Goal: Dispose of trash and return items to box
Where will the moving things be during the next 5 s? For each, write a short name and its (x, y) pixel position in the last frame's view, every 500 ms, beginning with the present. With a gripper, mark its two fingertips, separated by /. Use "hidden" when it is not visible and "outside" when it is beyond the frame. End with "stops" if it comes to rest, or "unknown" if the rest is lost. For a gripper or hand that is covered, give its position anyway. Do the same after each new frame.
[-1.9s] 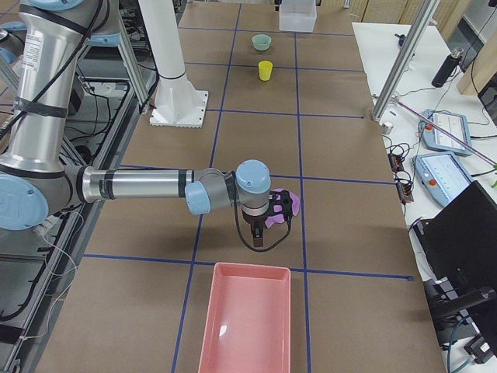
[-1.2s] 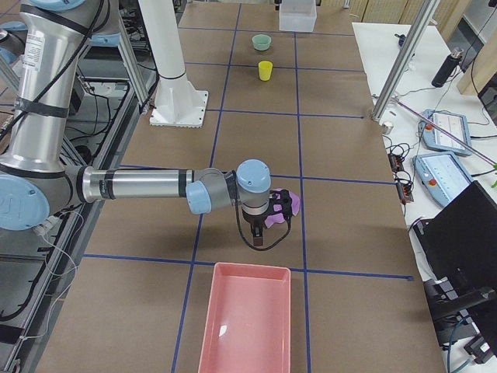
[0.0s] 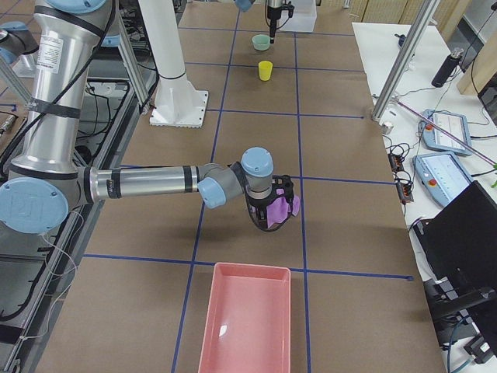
purple cloth: (276, 207) (276, 207) (276, 207) (276, 207) (276, 207) (276, 207) (276, 207) (276, 206) (276, 204) (280, 200) (284, 196)
yellow cup: (266, 71) (266, 71) (266, 70) (266, 69) (270, 58) (280, 34) (290, 9) (292, 4) stops
robot's left gripper: (272, 39)/(271, 46) (267, 55)/(266, 63) (264, 62)/(264, 69) (264, 67)/(264, 67) (269, 57)/(269, 57) (285, 29)/(285, 29) (289, 5)/(289, 5) outside outside outside outside
robot's right gripper: (259, 203)/(263, 226) (258, 201)/(262, 223) (259, 202)/(263, 224) (264, 197)/(268, 218) (271, 193)/(276, 213) (276, 187)/(280, 206) (277, 185)/(280, 203) (277, 183)/(279, 202) (276, 192)/(277, 198) (285, 189)/(285, 190) (296, 181)/(296, 182)

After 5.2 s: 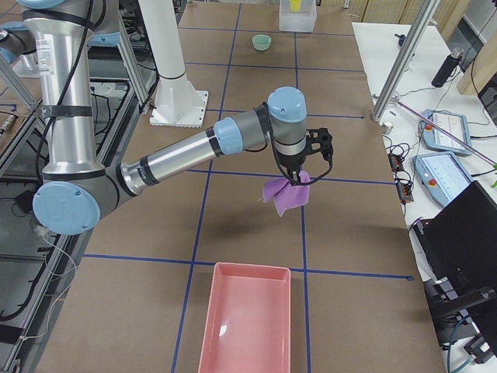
purple cloth: (287, 194) (275, 216) (263, 238) (250, 264) (239, 289) (241, 312) (241, 330) stops
robot's left gripper: (294, 1)/(294, 2) (292, 11)/(292, 11) (290, 14)/(290, 14) (294, 6)/(293, 10) outside (285, 8)/(287, 13) (270, 26)/(271, 33) (267, 33)/(268, 39) (264, 37)/(264, 43) (261, 43)/(261, 44) (265, 34)/(265, 34)
robot's right gripper: (294, 181)/(294, 182) (281, 202)/(281, 203) (272, 222)/(273, 224) (267, 239)/(268, 241) (245, 275)/(246, 276) (236, 306)/(236, 308) (243, 288)/(248, 311) (259, 258)/(266, 289) (261, 252)/(268, 282) (267, 241)/(274, 271) (269, 236)/(276, 265)

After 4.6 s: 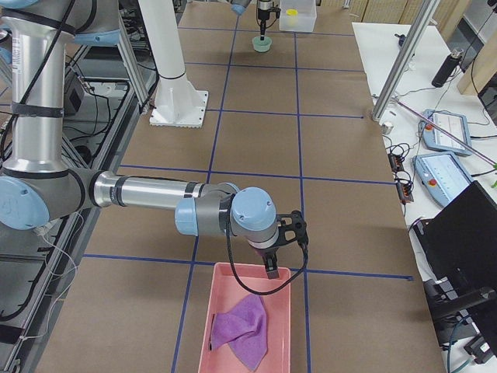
pale green bowl: (262, 44) hidden hidden hidden hidden hidden hidden hidden (294, 10) stops
robot's left gripper: (261, 43)/(261, 44) (266, 31)/(266, 31) (285, 9)/(285, 9) outside outside outside outside outside (292, 1)/(295, 4) (283, 7)/(284, 11) (278, 3)/(276, 10)
robot's right gripper: (268, 240)/(274, 270) (270, 236)/(276, 264) (280, 223)/(286, 250) (280, 223)/(287, 249) (280, 223)/(286, 250) (280, 224)/(287, 250) (281, 223)/(288, 250) (283, 220)/(289, 247) (287, 210)/(292, 236) stops

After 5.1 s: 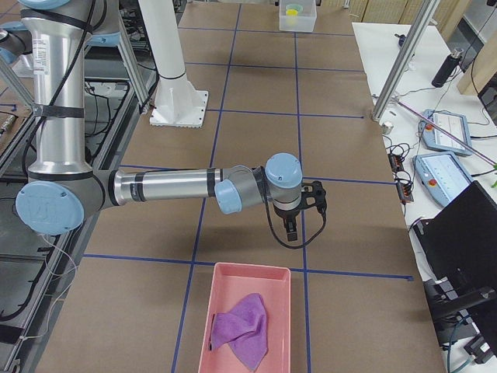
robot's right gripper: (287, 210)/(292, 236) (284, 205)/(290, 229) (278, 209)/(287, 232) (277, 211)/(287, 234) (277, 212)/(287, 235) (279, 213)/(289, 235) (279, 211)/(289, 234) (279, 208)/(290, 231) (276, 204)/(287, 227) stops

